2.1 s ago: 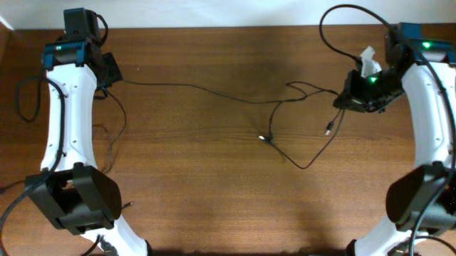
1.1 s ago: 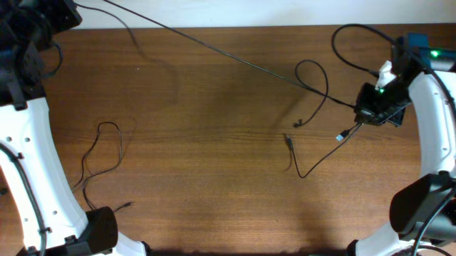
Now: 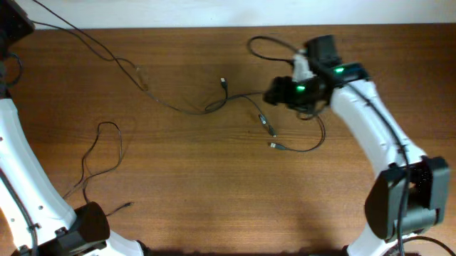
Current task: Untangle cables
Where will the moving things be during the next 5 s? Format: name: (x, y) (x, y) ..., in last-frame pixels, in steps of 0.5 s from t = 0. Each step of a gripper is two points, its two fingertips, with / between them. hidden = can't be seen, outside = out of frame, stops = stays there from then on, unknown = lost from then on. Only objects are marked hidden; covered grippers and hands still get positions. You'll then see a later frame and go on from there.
long thin black cable: (121, 68) (120, 68) (120, 68) (95, 79) (70, 89) (59, 100) (48, 110) stops
short black USB cable: (269, 118) (269, 118) (269, 118) (269, 118) (269, 118) (269, 118) (269, 118) (269, 118) (269, 118) (274, 112) (223, 106)
robot's left gripper: (8, 5)/(8, 5) (11, 8)/(11, 8) (9, 2)/(9, 2) outside outside/(6, 28) (20, 85)/(45, 75) (157, 53)/(184, 56) (247, 81)/(261, 103) (250, 91)/(259, 107) (247, 91)/(247, 91) outside
robot's right gripper: (262, 97)/(284, 103) (220, 100)/(232, 106) (289, 90)/(289, 90) (314, 92)/(314, 92) (315, 98)/(315, 98) (315, 101)/(315, 101) (331, 107)/(336, 109) (345, 113)/(353, 117) (343, 119)/(351, 122) stops

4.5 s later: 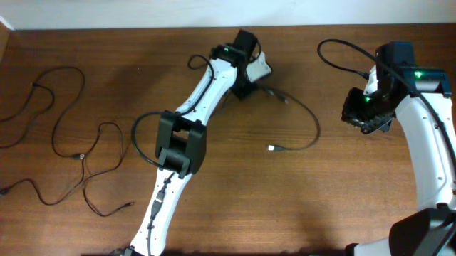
short black USB cable: (274, 112) (223, 106) (171, 100) (130, 96) stops
robot's left gripper: (247, 91)/(247, 91) outside (57, 18)/(99, 15) (27, 17)/(78, 10) (33, 33)/(84, 25) stops
robot's right gripper: (343, 118)/(351, 122) (343, 118)/(351, 121) (343, 119)/(351, 122) (340, 119)/(349, 122) (361, 141)/(386, 147) (355, 151)/(399, 162) (358, 130)/(400, 136) (338, 152)/(374, 152) (330, 154)/(364, 154) stops

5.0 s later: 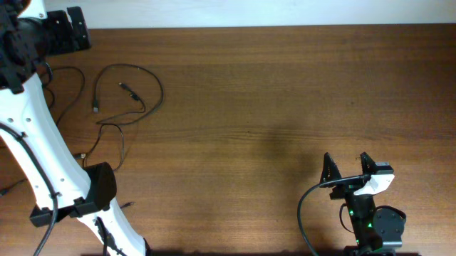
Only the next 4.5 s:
robot's left gripper: (33, 33)/(84, 25) (39, 61)/(90, 53) (94, 105)/(141, 107) (123, 146)/(164, 151) (126, 154)/(165, 158) stops

